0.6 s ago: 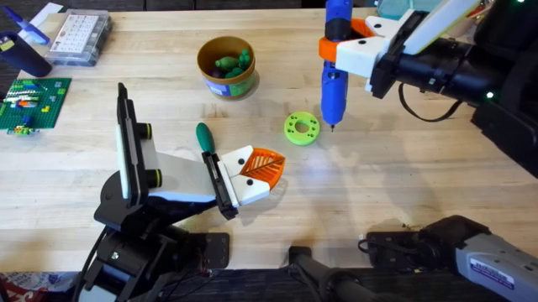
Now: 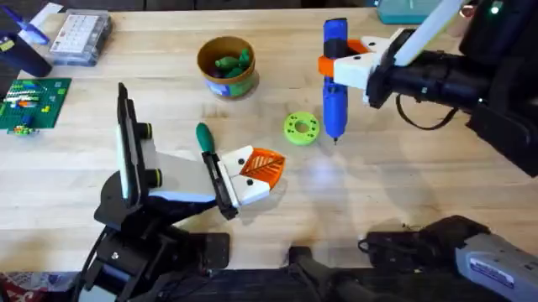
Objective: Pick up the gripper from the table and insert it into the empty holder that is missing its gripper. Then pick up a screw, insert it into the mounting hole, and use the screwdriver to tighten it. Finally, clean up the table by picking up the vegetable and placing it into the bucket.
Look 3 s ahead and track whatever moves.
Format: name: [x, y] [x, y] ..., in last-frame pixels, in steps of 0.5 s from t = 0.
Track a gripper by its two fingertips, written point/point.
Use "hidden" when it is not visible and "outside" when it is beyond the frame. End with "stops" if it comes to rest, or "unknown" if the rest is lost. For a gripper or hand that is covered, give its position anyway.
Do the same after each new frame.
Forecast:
blue electric screwdriver: [335, 79] [348, 92] [361, 105] [367, 112] [363, 110] stops
right gripper: [319, 65]/[328, 48] [326, 83]/[333, 67] [333, 101]/[339, 85] [337, 113]/[341, 96] [335, 113]/[338, 96] [333, 113]/[337, 84] [334, 117]/[338, 70]

